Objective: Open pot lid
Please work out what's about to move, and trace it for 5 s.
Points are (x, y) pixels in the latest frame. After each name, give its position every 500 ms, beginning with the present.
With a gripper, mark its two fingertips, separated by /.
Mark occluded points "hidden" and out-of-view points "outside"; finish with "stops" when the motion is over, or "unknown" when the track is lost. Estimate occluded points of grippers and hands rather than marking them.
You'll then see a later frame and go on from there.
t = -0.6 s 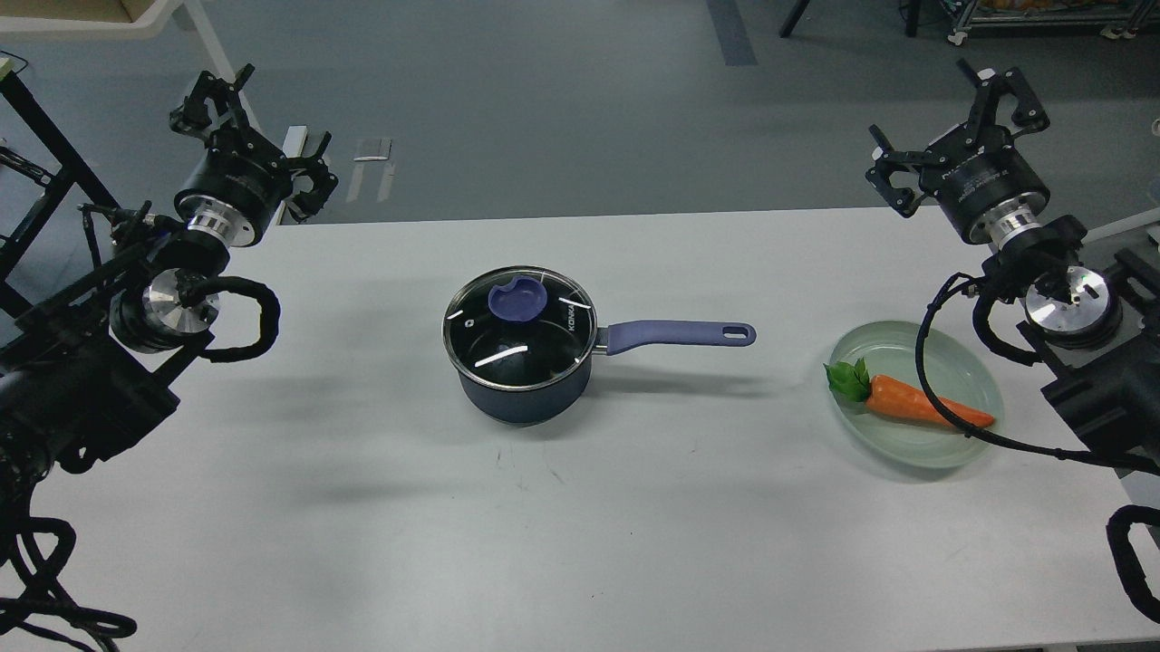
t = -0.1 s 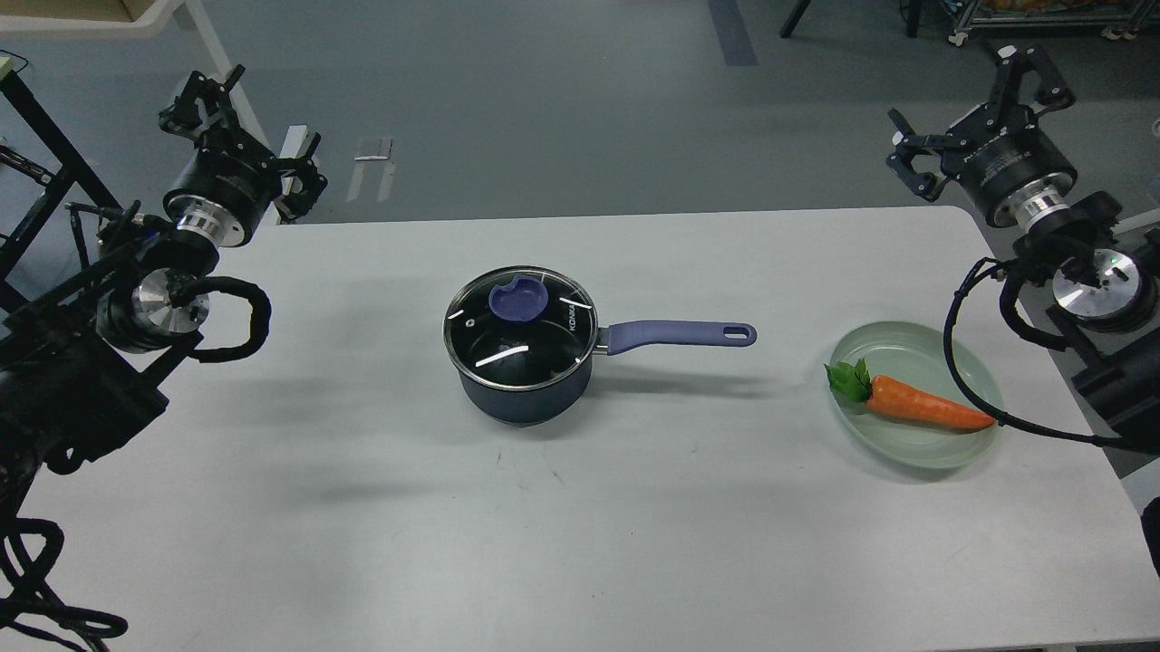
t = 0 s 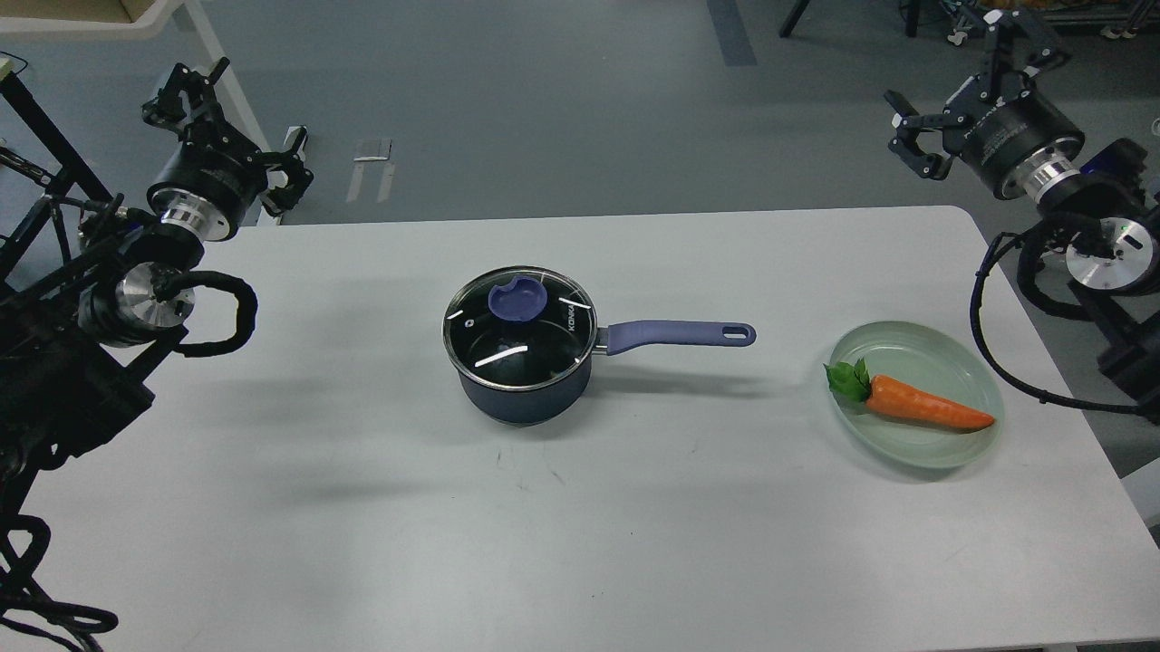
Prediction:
glass lid with blue knob: (520, 328) (520, 328) (520, 328) (520, 328) (519, 330) (519, 332) (518, 333) (520, 331) (525, 326) (553, 315) (547, 323)
blue saucepan: (547, 346) (547, 346) (547, 346) (547, 346) (546, 349) (544, 352) (544, 354) (545, 355) (550, 349) (576, 341) (571, 348)
robot's left gripper: (220, 66)/(292, 128) (232, 47)/(290, 121) (234, 40)/(287, 117) (245, 14)/(297, 95) (247, 16)/(297, 97) (245, 15)/(294, 96) (239, 14)/(290, 95) (254, 4)/(298, 87) (477, 93)/(447, 140) (551, 277)/(500, 246) (573, 306)/(526, 259)
robot's right gripper: (963, 14)/(892, 92) (761, 1)/(779, 74) (655, 213)/(711, 184) (669, 332)/(703, 278) (661, 363)/(694, 311) (644, 389)/(670, 342) (653, 394)/(672, 356) (657, 384)/(666, 366) (656, 384)/(665, 368) (682, 375)/(691, 361) (676, 385)/(684, 370)

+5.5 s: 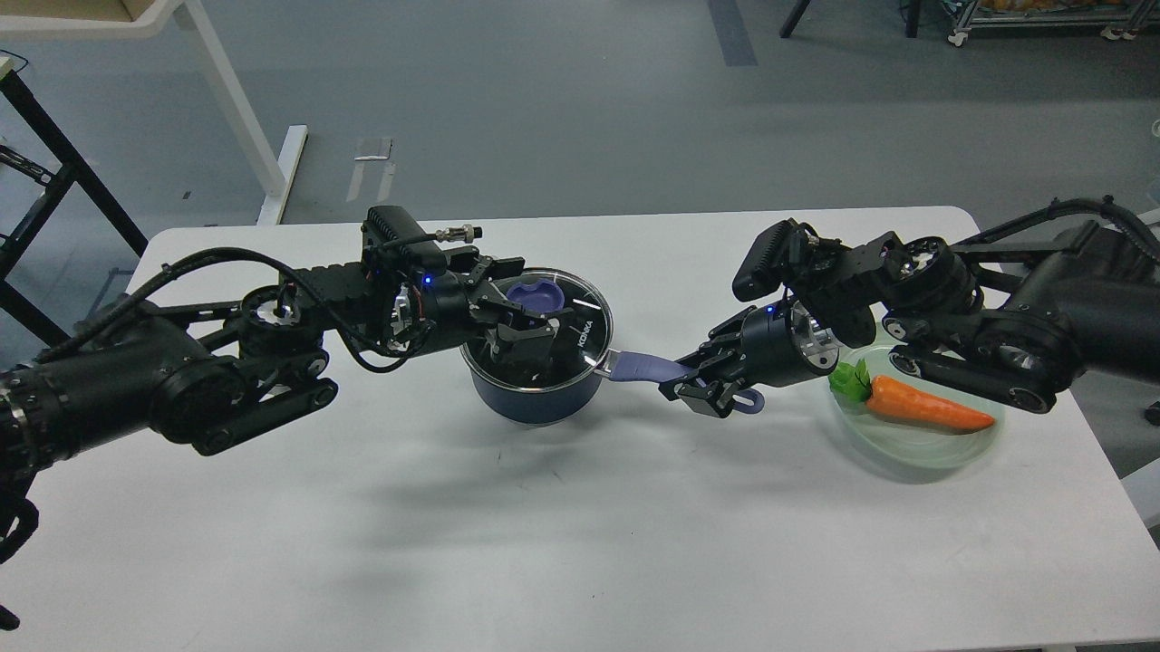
glass lid with blue knob: (536, 330) (535, 333) (527, 317) (377, 304) (269, 354) (269, 370) stops
blue saucepan: (562, 353) (560, 356) (561, 355) (566, 352) (567, 352) (567, 353) (587, 363) (609, 373) (627, 382) stops
robot's left gripper: (569, 312)/(525, 267) (563, 312)/(538, 286) (559, 301)/(540, 281) (368, 243)/(346, 225) (284, 336)/(260, 320) (293, 349)/(246, 322) (291, 335)/(235, 308) (276, 264)/(213, 253) (280, 218)/(220, 217) (246, 117)/(218, 165) (265, 61)/(298, 132)
robot's right gripper: (668, 391)/(677, 376) (665, 392)/(673, 376) (668, 390)/(677, 374) (670, 386)/(679, 371) (672, 387)/(681, 372) (674, 388)/(683, 373) (692, 398)/(701, 382) (732, 432)/(746, 409) (717, 416)/(749, 367) (724, 148)/(759, 164) (961, 26)/(925, 106)

